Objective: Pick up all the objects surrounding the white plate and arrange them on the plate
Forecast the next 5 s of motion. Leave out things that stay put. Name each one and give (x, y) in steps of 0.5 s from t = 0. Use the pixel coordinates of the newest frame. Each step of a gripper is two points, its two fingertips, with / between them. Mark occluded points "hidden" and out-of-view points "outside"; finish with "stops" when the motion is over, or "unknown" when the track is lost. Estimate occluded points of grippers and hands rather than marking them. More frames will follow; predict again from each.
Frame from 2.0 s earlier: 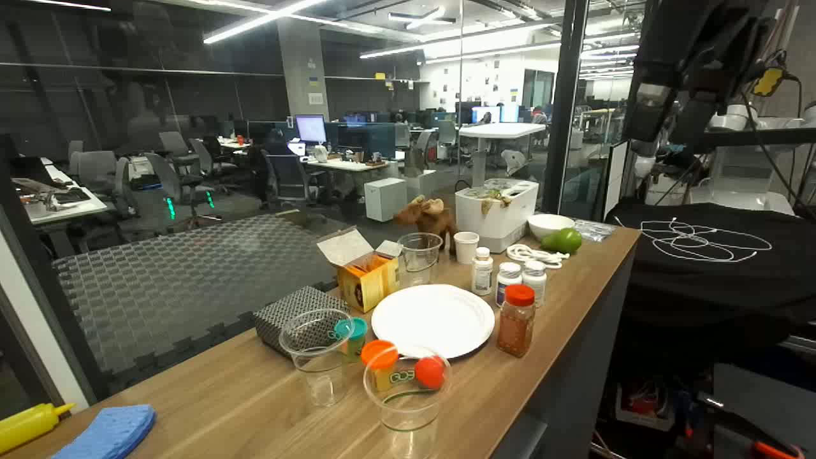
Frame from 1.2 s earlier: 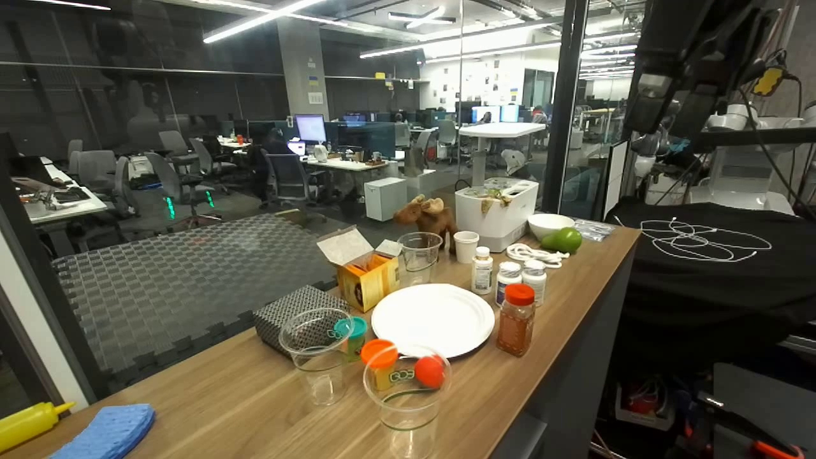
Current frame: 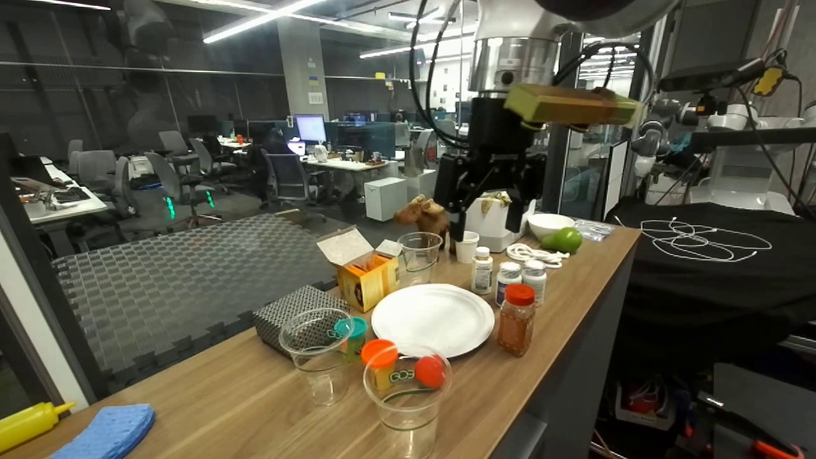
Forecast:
clear plastic cup: (320, 356) (320, 356) (320, 356) (320, 356) (320, 356) (320, 355) (321, 348) (322, 329) (323, 263) (365, 244) (406, 276)
gripper: (511, 231)/(460, 240) (434, 240)/(380, 252) (394, 271)/(338, 289) (383, 293)/(327, 315) (380, 317)/(326, 339) (360, 320)/(333, 330) (350, 322)/(345, 324) (344, 307)/(339, 308) (336, 232)/(331, 232) (400, 208)/(395, 207) (447, 242)/(441, 240)

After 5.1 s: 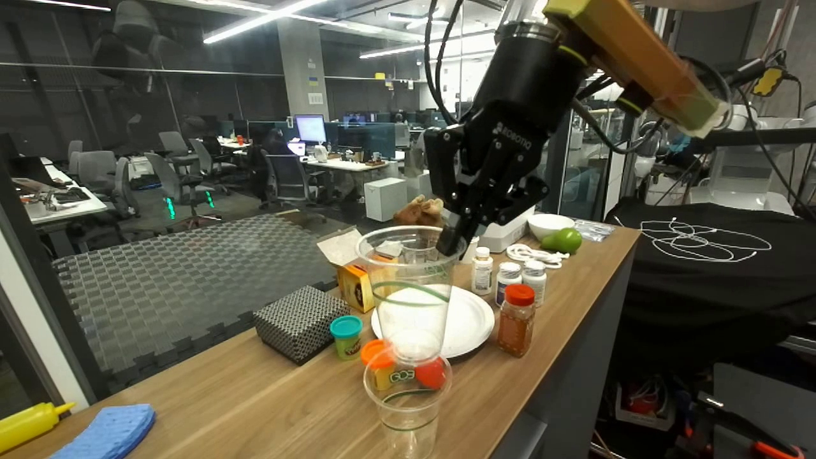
clear plastic cup: (411, 289) (426, 322) (433, 311) (418, 313) (408, 342) (405, 396) stops
gripper: (452, 255)/(446, 253) (467, 287)/(462, 286) (469, 280)/(465, 279) (453, 281)/(449, 280) (439, 298)/(435, 297) (445, 326)/(420, 323) (469, 318)/(414, 318) (474, 335)/(419, 353) (466, 343)/(410, 365) (449, 364)/(411, 381) (432, 382)/(427, 385)

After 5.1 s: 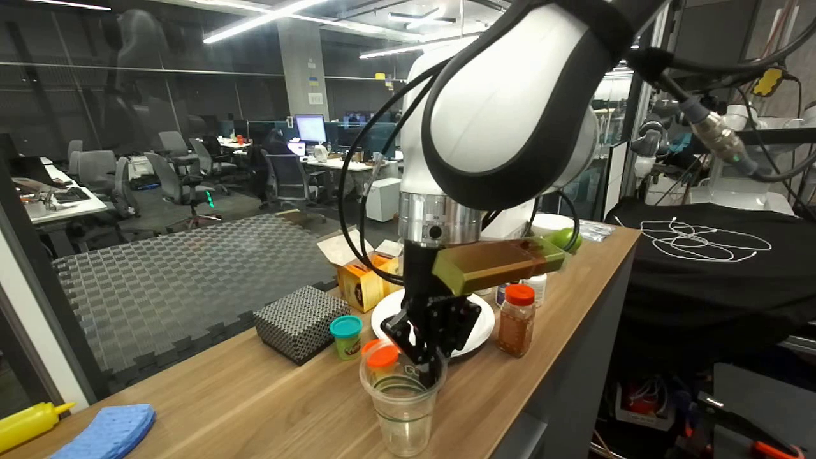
clear plastic cup: (403, 394) (400, 387) (386, 337) (402, 271) (423, 202) (424, 194) (418, 209) (417, 222) (420, 255) stops
clear plastic cup: (403, 398) (402, 392) (386, 342) (402, 275) (423, 206) (424, 198) (418, 213) (417, 226) (420, 258) stops
gripper: (433, 384)/(428, 386) (432, 375)/(423, 377) (420, 324)/(415, 324) (424, 249)/(420, 248) (449, 183)/(446, 181) (444, 195)/(441, 194) (439, 207)/(436, 205) (437, 217)/(433, 215) (449, 218)/(422, 208) (473, 206)/(431, 200) (480, 197)/(436, 200)

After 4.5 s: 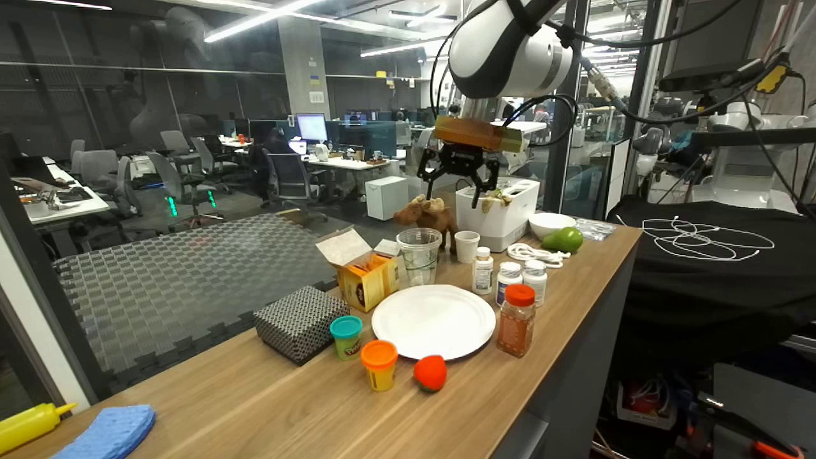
green tub with teal lid: (348, 337) (348, 337) (348, 337) (348, 337) (348, 337) (348, 337) (348, 337) (344, 333) (337, 326) (365, 294) (393, 294)
gripper: (472, 207)/(430, 200) (481, 197)/(437, 200) (444, 215)/(397, 223) (393, 280)/(349, 304) (371, 301)/(333, 327) (374, 308)/(339, 334) (370, 315)/(335, 340) (359, 325)/(335, 341) (347, 316)/(324, 328) (375, 285)/(353, 295) (403, 286)/(381, 294)

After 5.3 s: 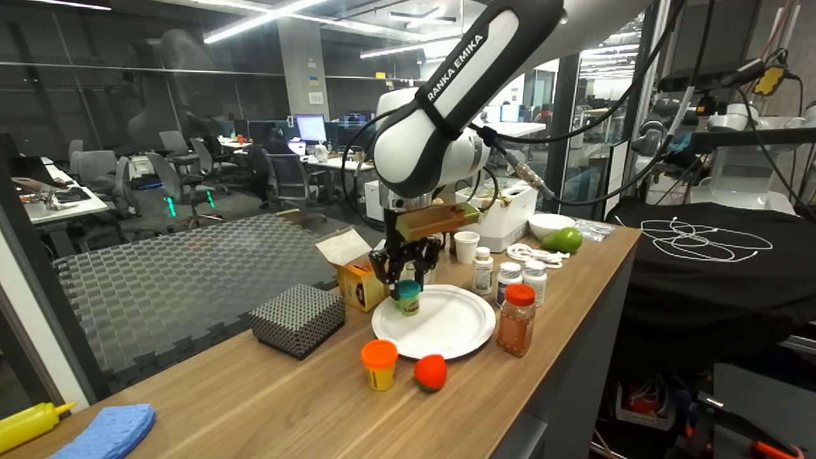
gripper: (418, 291)/(397, 299) (426, 288)/(396, 298) (421, 270)/(380, 281) (405, 287)/(355, 303) (419, 316)/(367, 345) (418, 337)/(366, 371) (419, 347)/(370, 380) (415, 354)/(368, 384) (405, 347)/(357, 376) (397, 358)/(368, 375) (396, 353)/(370, 370)

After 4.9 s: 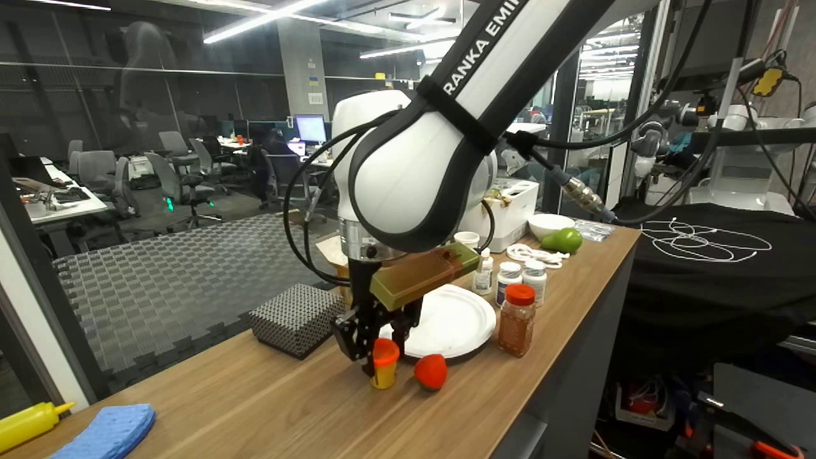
yellow tub with orange lid: (383, 363) (380, 328) (398, 295) (400, 308) stops
gripper: (397, 357)/(370, 374) (393, 322)/(366, 334) (411, 290)/(386, 298) (414, 307)/(389, 314) (414, 309)/(389, 315) (414, 307)/(382, 315) (421, 292)/(376, 305) (457, 255)/(416, 269) (494, 243)/(461, 258) (508, 243)/(479, 257) (507, 246)/(479, 258)

